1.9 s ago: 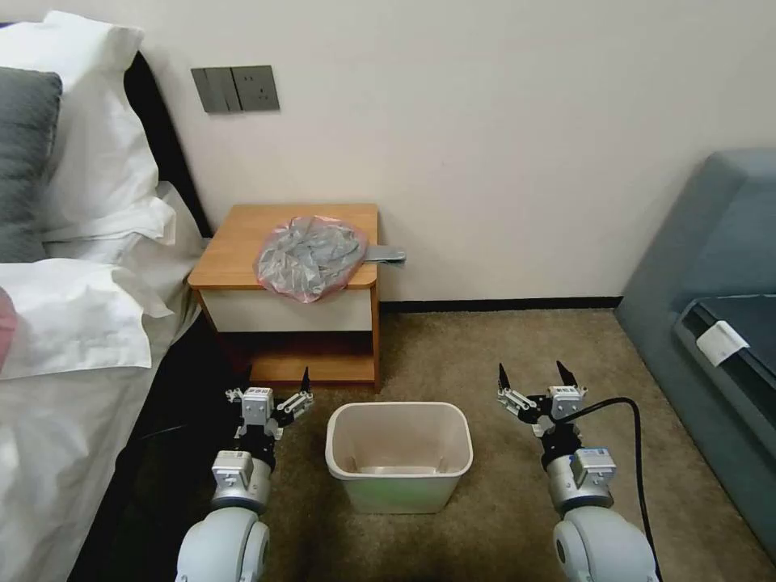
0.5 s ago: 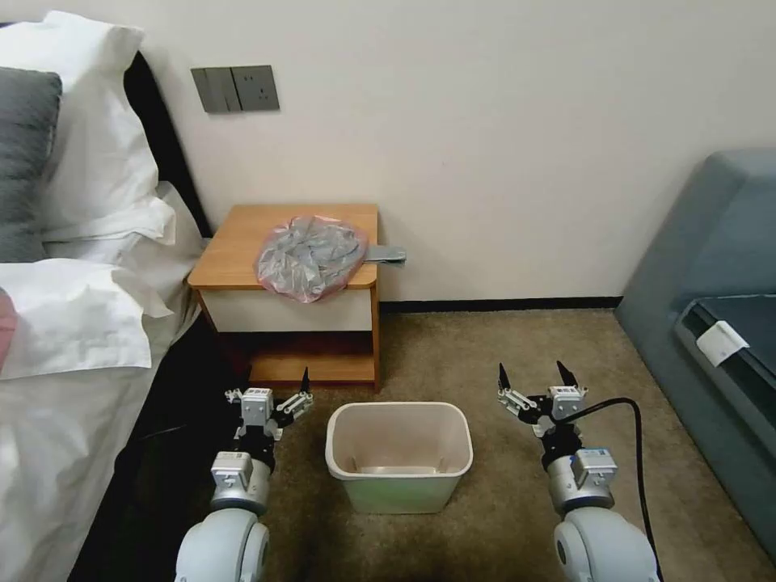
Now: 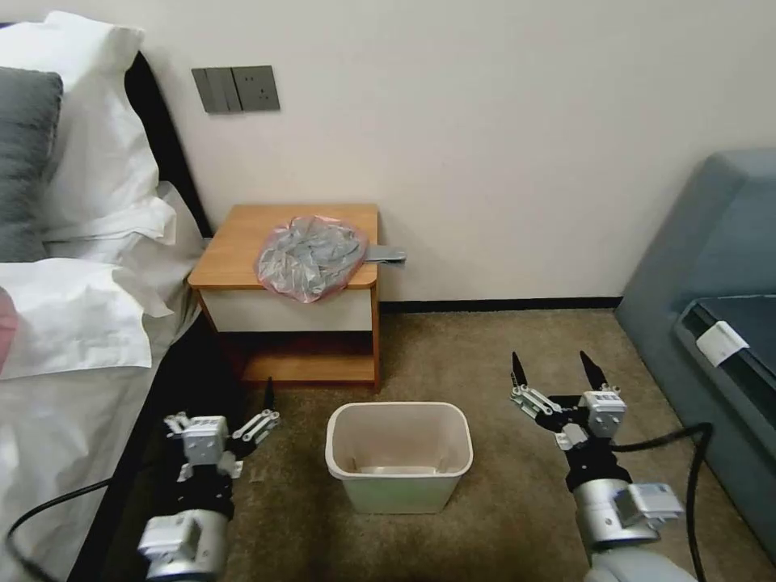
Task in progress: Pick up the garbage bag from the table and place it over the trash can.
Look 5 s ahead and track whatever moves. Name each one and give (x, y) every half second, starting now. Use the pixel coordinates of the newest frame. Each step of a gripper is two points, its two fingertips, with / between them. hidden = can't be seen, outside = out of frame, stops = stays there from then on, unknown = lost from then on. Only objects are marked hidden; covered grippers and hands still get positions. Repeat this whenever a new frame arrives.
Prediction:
gray garbage bag with pink rim: (315, 258) (315, 258) (315, 258) (315, 258) (315, 258) (315, 258) (315, 262) (313, 279) (331, 377) (346, 448) (352, 461)
robot's left gripper: (204, 378)/(273, 377) (138, 396)/(226, 388) (145, 399)/(230, 391) (148, 410)/(232, 403) (141, 408)/(227, 400) (144, 404)/(229, 397) (143, 407)/(229, 401) (145, 406)/(231, 401) (148, 406)/(234, 402) (149, 401)/(235, 397) (146, 394)/(233, 389)
robot's right gripper: (580, 355)/(514, 356) (591, 361)/(523, 355) (540, 351)/(497, 335) (462, 300)/(450, 267) (404, 280)/(396, 244) (387, 270)/(379, 240) (386, 260)/(383, 247) (388, 269)/(388, 268) (392, 347)/(391, 347) (416, 406)/(416, 406) (445, 435)/(433, 424)

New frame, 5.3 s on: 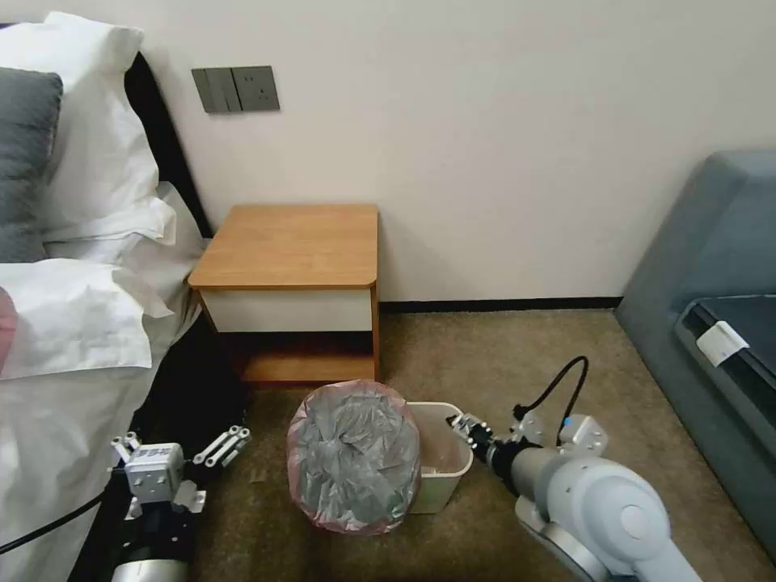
gray garbage bag with pink rim: (354, 457) (355, 457) (357, 458) (362, 455) (368, 450) (372, 446) (376, 445) (371, 434) (359, 401) (356, 399) (354, 396)
pale green trash can: (399, 457) (399, 457) (399, 457) (399, 457) (399, 457) (399, 457) (399, 457) (393, 441) (381, 406) stops
robot's left gripper: (155, 391)/(240, 386) (250, 418)/(313, 415) (268, 434)/(317, 426) (290, 444)/(323, 436) (300, 436)/(334, 429) (310, 436)/(342, 432) (321, 440)/(345, 437) (328, 421)/(332, 420) (310, 383)/(314, 383) (305, 374)/(310, 374) (303, 373)/(307, 373)
robot's right gripper: (472, 450)/(448, 423) (545, 384)/(506, 353) (564, 390)/(524, 356) (563, 398)/(524, 363) (559, 404)/(519, 368) (556, 410)/(517, 374) (554, 419)/(514, 383) (544, 390)/(504, 358) (462, 362)/(417, 351) (426, 389)/(377, 389) (415, 380)/(373, 378)

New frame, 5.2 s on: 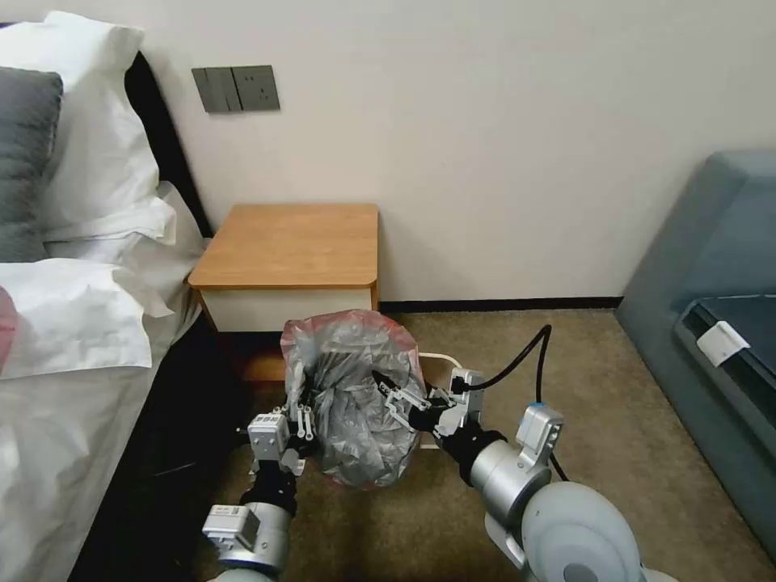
gray garbage bag with pink rim: (353, 395) (348, 393) (354, 389) (363, 363) (372, 364) (364, 365) (358, 366) (353, 365) (350, 365) (350, 369) (349, 373)
pale green trash can: (381, 401) (380, 399) (371, 386) (376, 395) (377, 386) (366, 379) (358, 375) (355, 375) (353, 375) (352, 378) (351, 381)
robot's left gripper: (303, 374)/(307, 374) (302, 378)/(306, 378) (293, 384)/(297, 383) (299, 385)/(302, 385) (301, 376)/(304, 376) (291, 371)/(294, 370) (283, 368)/(286, 367) (281, 365)/(284, 364) (281, 368)/(284, 367) (283, 368)/(285, 366) (268, 374)/(271, 372)
robot's right gripper: (408, 378)/(375, 376) (392, 377)/(385, 377) (411, 346)/(411, 346) (435, 305)/(435, 305) (457, 326)/(457, 326) (473, 354)/(449, 346) (488, 378)/(440, 363) (497, 387)/(447, 374) (478, 382)/(434, 369) (480, 384)/(436, 373) (491, 347)/(441, 340)

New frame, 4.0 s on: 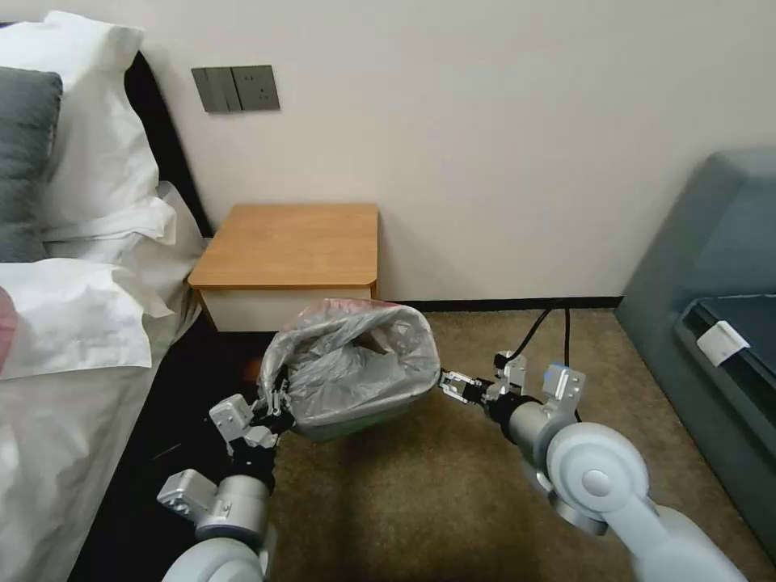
gray garbage bag with pink rim: (350, 365) (350, 369) (349, 373) (349, 376) (348, 375) (350, 373) (355, 372) (359, 375) (349, 384) (349, 398) (365, 419)
pale green trash can: (353, 375) (352, 378) (351, 381) (350, 383) (350, 384) (353, 384) (359, 385) (363, 388) (352, 392) (352, 403) (368, 424)
robot's left gripper: (281, 368)/(284, 367) (283, 368)/(285, 366) (268, 374)/(271, 372) (282, 374)/(286, 373) (277, 368)/(281, 367) (283, 365)/(287, 365) (292, 360)/(296, 360) (298, 361)/(302, 361) (281, 367)/(285, 366) (299, 409)/(303, 408) (319, 447)/(323, 446)
robot's right gripper: (478, 382)/(434, 369) (480, 384)/(436, 373) (491, 347)/(441, 340) (365, 327)/(344, 366) (314, 378)/(313, 385) (332, 366)/(332, 366) (339, 366)/(339, 366) (341, 369)/(341, 369) (340, 368)/(339, 368) (386, 323)/(380, 329) (502, 306)/(462, 323)

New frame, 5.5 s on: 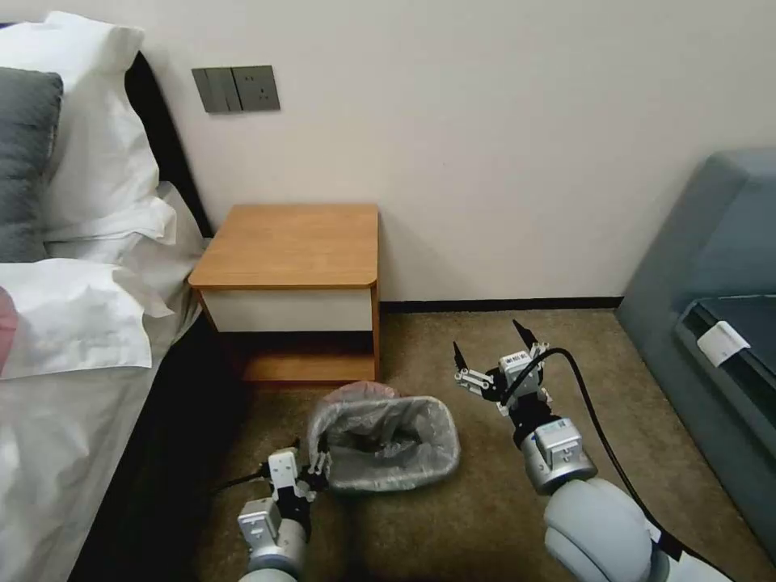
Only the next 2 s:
gray garbage bag with pink rim: (381, 440) (380, 421) stops
robot's left gripper: (302, 442)/(326, 436) (268, 426)/(320, 414) (262, 422)/(316, 412) (215, 437)/(279, 430) (206, 472)/(271, 461)
robot's right gripper: (514, 323)/(455, 344) (530, 352)/(469, 369) (539, 360)/(478, 373) (571, 415)/(511, 419) (586, 429)/(523, 430)

